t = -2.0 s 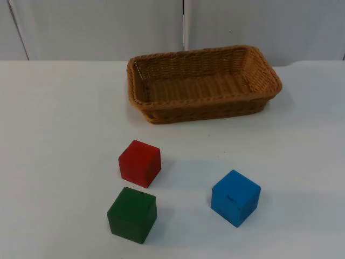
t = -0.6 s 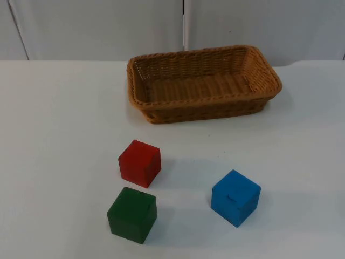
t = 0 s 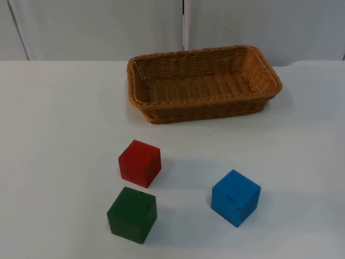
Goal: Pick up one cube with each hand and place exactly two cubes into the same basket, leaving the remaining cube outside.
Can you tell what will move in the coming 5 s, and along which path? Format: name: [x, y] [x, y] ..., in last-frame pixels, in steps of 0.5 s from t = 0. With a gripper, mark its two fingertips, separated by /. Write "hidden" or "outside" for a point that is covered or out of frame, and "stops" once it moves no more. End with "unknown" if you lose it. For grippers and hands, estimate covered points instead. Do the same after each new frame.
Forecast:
robot's left gripper: outside outside outside outside outside outside/[50, 132] [76, 173]/[133, 200] [110, 181]/[164, 207] [113, 186]/[165, 209] [109, 197]/[158, 215] [114, 207]/[162, 226]
robot's right gripper: outside outside outside outside [329, 87]/outside [279, 134]/[317, 101] [265, 147]/[302, 115] [246, 160]/[283, 129] [233, 172]/[268, 142] [227, 187]/[261, 158] [221, 207]/[254, 178]

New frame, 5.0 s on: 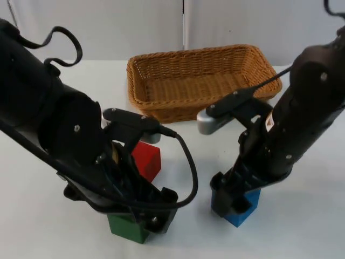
green cube: [132, 215] [132, 215] [131, 194] [129, 173] [124, 147] [113, 114] [108, 99] [117, 82] [138, 53] [139, 43] [143, 45]
blue cube: [236, 198] [236, 198] [240, 161] [244, 123] [251, 86] [264, 49] [268, 32] [274, 27] [301, 27] [287, 34] [258, 41]
robot's left gripper: [114, 207]/[162, 226] [116, 212]/[163, 231] [120, 213]/[161, 229] [123, 212]/[150, 220] [118, 123]/[149, 129] [105, 97]/[140, 102] [103, 99]/[136, 105] [106, 80]/[139, 88] [131, 48]/[161, 56] [133, 37]/[161, 43] [140, 40]/[165, 42]
robot's right gripper: [221, 207]/[254, 178] [220, 212]/[252, 183] [223, 209]/[249, 186] [226, 177]/[245, 162] [249, 63]/[273, 48] [258, 43]/[282, 29] [257, 39]/[281, 26] [263, 31]/[289, 20] [287, 36]/[313, 28] [270, 37]/[294, 30] [245, 43]/[266, 38]

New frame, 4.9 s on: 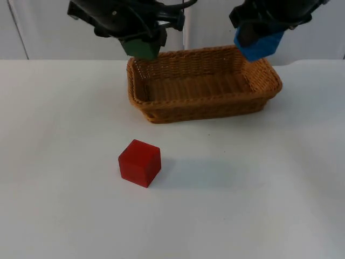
green cube: [141, 43] [150, 53] [155, 75] [155, 84] [155, 86] [158, 87] [162, 89] stops
blue cube: [259, 38] [255, 54] [249, 73] [245, 80] [244, 80] [242, 81] stops
robot's left gripper: [136, 38]/[161, 41] [155, 46]/[177, 46] [151, 74]/[171, 74] [151, 80]/[171, 80] [151, 82]/[171, 82] [147, 83]/[175, 84] [145, 56]/[178, 56] outside outside outside outside
robot's right gripper: [243, 43]/[265, 37] [245, 54]/[264, 49] [235, 69]/[254, 64] [232, 83]/[250, 78] [232, 83]/[250, 78] [230, 82]/[251, 76] [234, 39]/[256, 34] outside outside outside outside

